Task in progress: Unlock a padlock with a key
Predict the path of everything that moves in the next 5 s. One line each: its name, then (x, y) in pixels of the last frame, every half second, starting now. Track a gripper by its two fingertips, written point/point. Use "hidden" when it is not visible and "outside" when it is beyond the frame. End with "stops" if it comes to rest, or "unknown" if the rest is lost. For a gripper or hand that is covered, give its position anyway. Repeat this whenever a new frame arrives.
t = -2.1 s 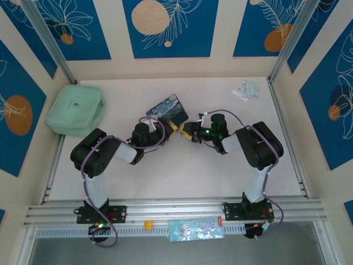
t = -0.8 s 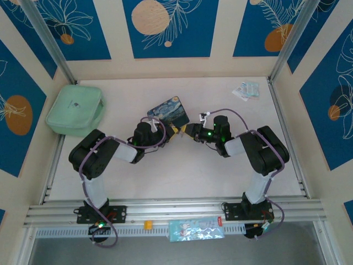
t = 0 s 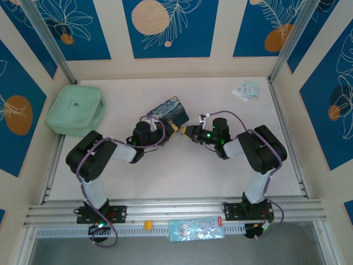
small black padlock: (175, 128) (175, 127) (173, 124) (172, 122) (171, 122) (172, 129) (172, 135) (174, 134) (176, 134) (176, 133) (174, 130)
silver keys on a ring: (181, 131) (180, 132) (180, 128) (179, 126) (179, 126) (179, 132) (179, 138) (181, 137) (182, 136) (182, 136) (181, 132)
left gripper: (176, 127)/(178, 129) (175, 126)/(177, 129) (174, 123)/(176, 125) (173, 122)/(174, 124) (172, 122)/(174, 124) (173, 130)/(175, 132) (172, 134)/(175, 136) (174, 133)/(176, 136) (176, 133)/(178, 136) (177, 133)/(179, 135) (175, 129)/(176, 132)
right gripper: (181, 129)/(181, 131) (180, 129)/(180, 131) (180, 125)/(179, 127) (178, 123)/(178, 126) (177, 123)/(178, 127) (179, 128)/(180, 133) (187, 131)/(186, 138) (185, 132)/(184, 137) (183, 132)/(183, 136) (182, 133)/(181, 135) (180, 130)/(180, 133)

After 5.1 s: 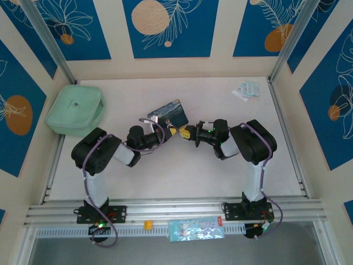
Starry Night tin box: (168, 116) (168, 115) (166, 118) (165, 122) (165, 123) (165, 123) (165, 123) (165, 121) (164, 119) stops
small black padlock: (173, 129) (173, 126) (172, 132) (172, 138) (171, 139) (171, 140) (171, 141) (171, 140) (169, 138) (167, 136) (165, 134)
silver keys on a ring: (180, 131) (180, 129) (179, 136) (179, 142) (177, 144) (176, 144) hidden hidden hidden hidden hidden
left gripper: (174, 129)/(176, 131) (173, 127)/(175, 129) (172, 132)/(174, 134) (172, 138)/(174, 140) (163, 133)/(169, 139) (150, 130)/(157, 137) (141, 131)/(145, 136) (143, 129)/(148, 134) (143, 128)/(148, 133) stops
right gripper: (179, 129)/(179, 132) (179, 127)/(179, 130) (185, 126)/(186, 131) (191, 126)/(193, 132) (180, 132)/(183, 139) (170, 138)/(174, 146) (169, 141)/(174, 148) (171, 141)/(175, 146) (170, 138)/(173, 143) (169, 137)/(172, 142) (168, 135)/(171, 141)

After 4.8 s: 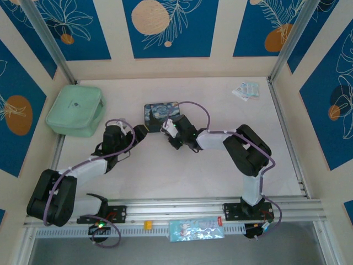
Starry Night tin box: (162, 117) (161, 117) (160, 117) (159, 117) (158, 116) (156, 115) stops
small black padlock: (166, 135) (164, 134) (163, 133) (161, 132) (159, 131) (156, 131) (157, 130) (158, 130) stops
left gripper: (144, 126)/(148, 131) (144, 126)/(148, 131) (143, 125)/(148, 131) (143, 127)/(147, 132) (143, 129)/(147, 134) (146, 130)/(151, 136) (154, 124)/(160, 132) (156, 125)/(160, 131) (156, 126)/(159, 131) (158, 123)/(162, 129) (158, 124)/(161, 129)
right gripper: (168, 136)/(172, 141) (167, 134)/(170, 140) (165, 132)/(169, 138) (164, 130)/(168, 138) (163, 129)/(168, 138) (161, 128)/(167, 137) (162, 125)/(168, 134) (168, 115)/(170, 122) (168, 105)/(169, 113) stops

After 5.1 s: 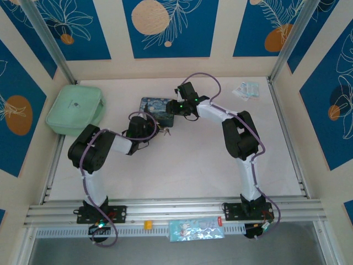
Starry Night tin box: (157, 113) (156, 112) (157, 111) (158, 110) (158, 110) (158, 111) (158, 111) (158, 109) (157, 107) stops
left gripper: (158, 124)/(161, 129) (154, 125)/(156, 129) (152, 123)/(155, 127) (156, 121)/(159, 125) (158, 121)/(161, 125) (157, 119)/(160, 123) (140, 105)/(144, 111) (139, 103)/(142, 108) (139, 103)/(143, 108) stops
right gripper: (167, 105)/(167, 112) (167, 105)/(167, 112) (167, 104)/(168, 112) (168, 104)/(168, 111) (169, 105)/(170, 112) (170, 108)/(172, 115) (157, 125)/(162, 132) (156, 127)/(162, 133) (157, 126)/(163, 131) (159, 124)/(163, 127) (160, 122)/(163, 125)

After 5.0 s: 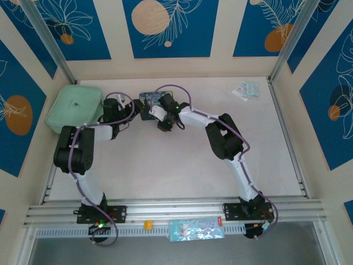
small black padlock: (161, 122) (160, 120) (158, 118) (154, 124) (163, 130) (168, 145) (167, 149) stops
silver keys on a ring: (168, 129) hidden hidden hidden hidden (175, 155) (174, 154) stops
left gripper: (141, 101)/(145, 106) (141, 101)/(145, 106) (141, 101)/(145, 106) (139, 102)/(143, 107) (132, 108)/(136, 113) (126, 120)/(131, 125) (121, 123)/(126, 127) (117, 123)/(121, 127) (113, 124)/(118, 127) (115, 128)/(120, 130) (117, 132)/(122, 133)
right gripper: (160, 122)/(163, 125) (159, 120)/(162, 123) (157, 118)/(160, 120) (154, 124)/(156, 126) (163, 130)/(165, 133) (166, 145)/(170, 148) (178, 138)/(180, 142) (191, 125)/(193, 130) (204, 115)/(205, 121) (211, 120)/(213, 123) (218, 124)/(222, 125)

